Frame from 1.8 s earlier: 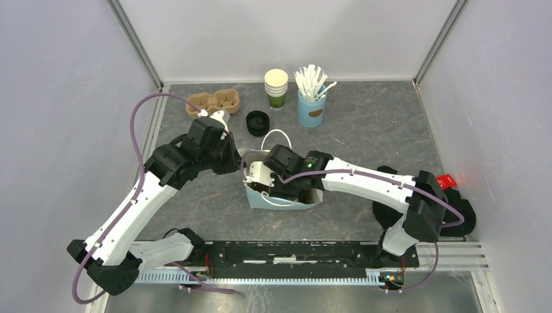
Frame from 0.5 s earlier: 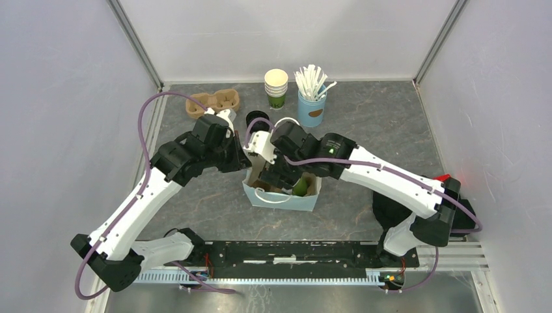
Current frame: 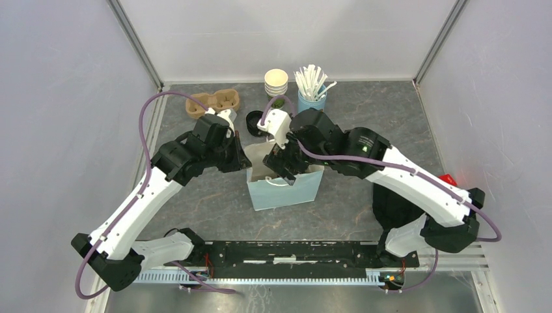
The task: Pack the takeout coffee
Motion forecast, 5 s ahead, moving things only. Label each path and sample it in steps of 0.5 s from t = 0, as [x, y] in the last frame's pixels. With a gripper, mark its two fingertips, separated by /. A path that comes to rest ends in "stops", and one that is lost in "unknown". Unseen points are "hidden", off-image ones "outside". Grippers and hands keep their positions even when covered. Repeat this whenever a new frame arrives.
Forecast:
robot's left gripper: [250, 164]/[250, 164] [249, 162]/[255, 161] [251, 150]/[251, 150] [251, 144]/[251, 144] [244, 162]/[244, 162] [247, 173]/[247, 173] [250, 172]/[250, 172] [249, 171]/[249, 171] [251, 176]/[251, 176] stops
robot's right gripper: [275, 170]/[290, 143] [286, 162]/[308, 140] [303, 146]/[330, 129] [289, 159]/[308, 138] [285, 194]/[294, 176] [271, 188]/[278, 181] [274, 193]/[278, 184] [269, 185]/[268, 177] [286, 183]/[282, 167] [295, 187]/[291, 161] [298, 180]/[296, 155]

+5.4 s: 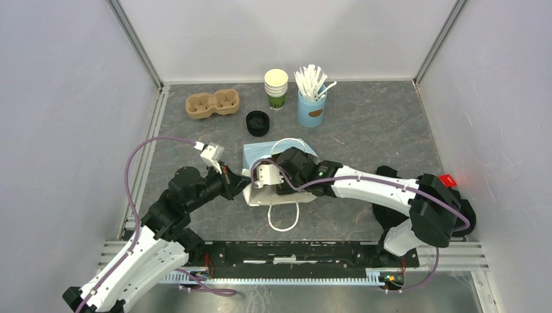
light blue paper bag: [279, 174] [279, 172] [279, 172] [281, 170] [282, 167] [275, 162] [262, 157] stops
green coffee cup with black lid: hidden hidden hidden hidden hidden [285, 164] [271, 153] stops
robot's left gripper: [252, 178]/[252, 178] [249, 176]/[249, 176] [247, 165]/[247, 165] [249, 160]/[249, 160] [248, 158]/[248, 158] [238, 159]/[238, 159] [229, 160]/[232, 159] [217, 159]/[234, 155] [213, 154]/[231, 151] [210, 154]/[228, 152] [205, 150]/[224, 147]
robot's right gripper: [295, 177]/[295, 154] [293, 176]/[294, 152] [291, 185]/[293, 158] [285, 188]/[288, 170] [279, 181]/[282, 169] [273, 141]/[291, 116] [313, 92]/[339, 81] [320, 95]/[336, 92] [315, 80]/[324, 77] [313, 84]/[318, 83] [316, 76]/[316, 76]

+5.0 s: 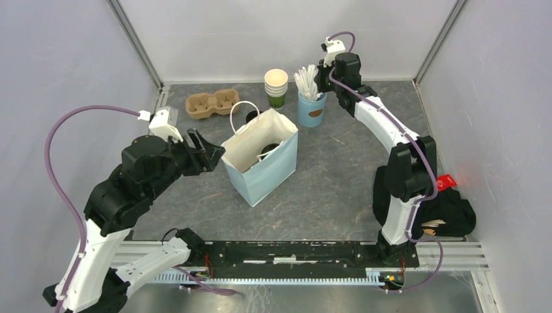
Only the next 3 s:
white wrapped straw: [317, 85] [325, 48] [302, 90] [272, 142] hidden hidden hidden
robot's left gripper: [206, 150]/[224, 147] [207, 145]/[225, 142] [202, 142]/[218, 137] [202, 143]/[216, 138] [202, 142]/[216, 137] [179, 124]/[193, 120] [177, 118]/[194, 114]
robot's right gripper: [315, 78]/[315, 78] [331, 30]/[331, 30] [343, 53]/[343, 53] [279, 122]/[279, 122] [272, 120]/[290, 109] [349, 122]/[377, 110] [366, 121]/[395, 112]

